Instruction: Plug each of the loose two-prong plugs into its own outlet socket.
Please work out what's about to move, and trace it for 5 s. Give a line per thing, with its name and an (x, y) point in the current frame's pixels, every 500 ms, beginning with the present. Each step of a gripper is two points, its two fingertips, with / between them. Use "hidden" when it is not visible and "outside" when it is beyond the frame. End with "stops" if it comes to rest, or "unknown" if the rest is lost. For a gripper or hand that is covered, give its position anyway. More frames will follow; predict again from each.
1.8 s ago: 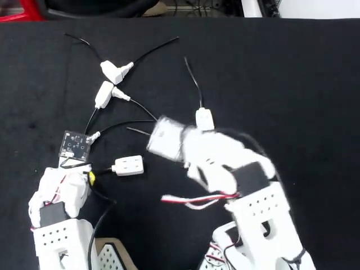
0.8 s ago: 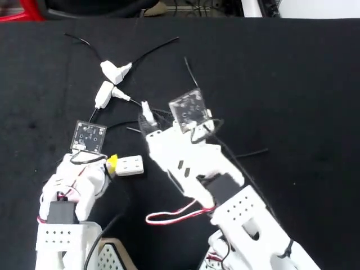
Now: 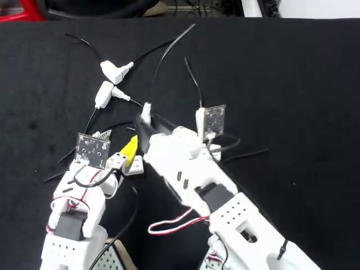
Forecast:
white two-prong plug with black cord: (146, 115) (131, 131) (135, 141) (139, 151) hidden hidden hidden hidden hidden hidden hidden
white outlet socket with black cord: (128, 166) (128, 166) (128, 166) (128, 166) (128, 166) (127, 166) (125, 167) (125, 167) (123, 169) (118, 173) (118, 173)
left gripper: (137, 136)/(111, 130) (139, 138)/(114, 129) (126, 129)/(100, 126) (113, 130)/(89, 130) (91, 143)/(68, 145) (75, 152)/(53, 155) stops
right gripper: (138, 114)/(151, 114) (123, 130)/(135, 128) (125, 136)/(136, 136) (128, 145)/(138, 145) (134, 156)/(140, 151) (138, 162)/(142, 154) (139, 163)/(142, 155) (138, 164)/(141, 156) (133, 167)/(136, 159) (116, 170)/(122, 163) (116, 170)/(123, 163)

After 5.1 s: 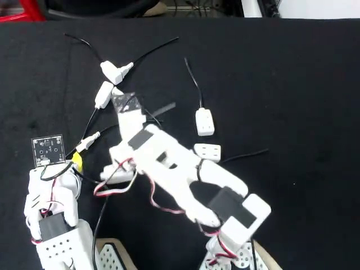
white outlet socket with black cord: (118, 173) (148, 159) (151, 157) (151, 157) (151, 157) (151, 157) hidden hidden (151, 157) stops
left gripper: (77, 152)/(56, 155) (77, 152)/(56, 155) (79, 152)/(57, 155) (91, 152)/(70, 153) (115, 151)/(93, 147) (162, 148)/(143, 140) (203, 128)/(183, 125) (217, 117)/(196, 121) (215, 117)/(196, 121) (195, 146)/(180, 145) (169, 182)/(160, 174)
right gripper: (116, 170)/(123, 163) (148, 148)/(158, 145) (152, 149)/(169, 143) (178, 152)/(197, 146) (226, 153)/(245, 149) (247, 157)/(266, 156) (264, 159)/(282, 161) (280, 167)/(296, 172) (279, 167)/(296, 173) (278, 167)/(295, 172) (276, 166)/(293, 171)

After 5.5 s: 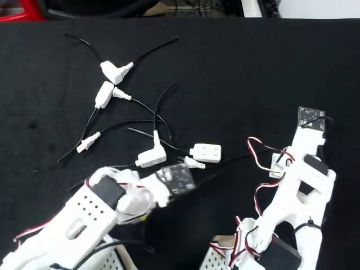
left gripper: (144, 218)/(140, 204) (143, 206)/(133, 193) (142, 198)/(129, 185) (142, 196)/(127, 183) (138, 189)/(117, 176) (109, 152)/(89, 151) (103, 144)/(82, 138) (91, 140)/(82, 134) (93, 141)/(84, 136) (113, 138)/(105, 134) (137, 143)/(128, 139)
right gripper: (274, 165)/(291, 170) (249, 162)/(266, 162) (224, 157)/(243, 156) (207, 151)/(225, 154) (202, 144)/(220, 150) (209, 140)/(226, 147) (211, 139)/(228, 146) (211, 140)/(228, 147) (211, 141)/(228, 148) (219, 139)/(236, 147) (233, 138)/(250, 146)

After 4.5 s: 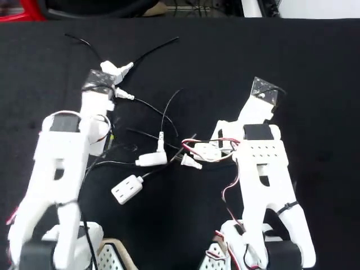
white two-prong plug with black cord: hidden hidden (159, 138) hidden (179, 172) (176, 173) (176, 173) (176, 173) (175, 173) (173, 175) (170, 176)
left gripper: (113, 138)/(105, 134) (137, 143)/(128, 139) (168, 152)/(159, 148) (185, 165)/(174, 160) (189, 170)/(174, 166) (171, 157)/(154, 153) (115, 165)/(97, 159) (108, 171)/(89, 165) (108, 173)/(89, 167) stops
right gripper: (219, 139)/(236, 147) (233, 138)/(250, 146) (249, 139)/(265, 148) (248, 139)/(264, 148) (243, 139)/(260, 146) (220, 146)/(238, 152) (182, 163)/(199, 167) (171, 169)/(188, 175) (169, 171)/(183, 178) (168, 171)/(178, 178) (166, 172)/(174, 178)

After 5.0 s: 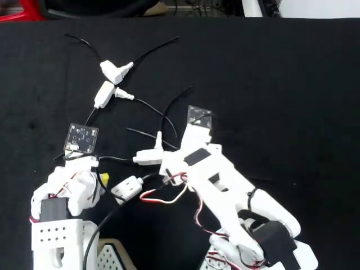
white two-prong plug with black cord: (170, 176) hidden (138, 144) (129, 140) (127, 150) (130, 158) (128, 183) hidden hidden hidden hidden
left gripper: (109, 175)/(89, 169) (118, 177)/(99, 170) (120, 171)/(101, 163) (126, 167)/(106, 158) (120, 161)/(99, 155) (106, 165)/(85, 159) (66, 170)/(46, 171) (62, 166)/(43, 170) stops
right gripper: (166, 173)/(174, 179) (161, 160)/(169, 165) (132, 146)/(142, 149) (123, 140)/(135, 142) (121, 151)/(133, 154) (124, 161)/(135, 160) (121, 192)/(132, 186) (123, 193)/(132, 187) (121, 191)/(130, 185) (119, 190)/(128, 184) (117, 187)/(126, 180)

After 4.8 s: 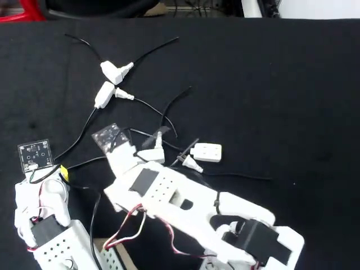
right gripper: (119, 190)/(128, 183) (114, 181)/(123, 174) (109, 171)/(117, 164) (106, 164)/(118, 155) (157, 157)/(170, 145) (199, 156)/(205, 140) (206, 160)/(207, 140) stops

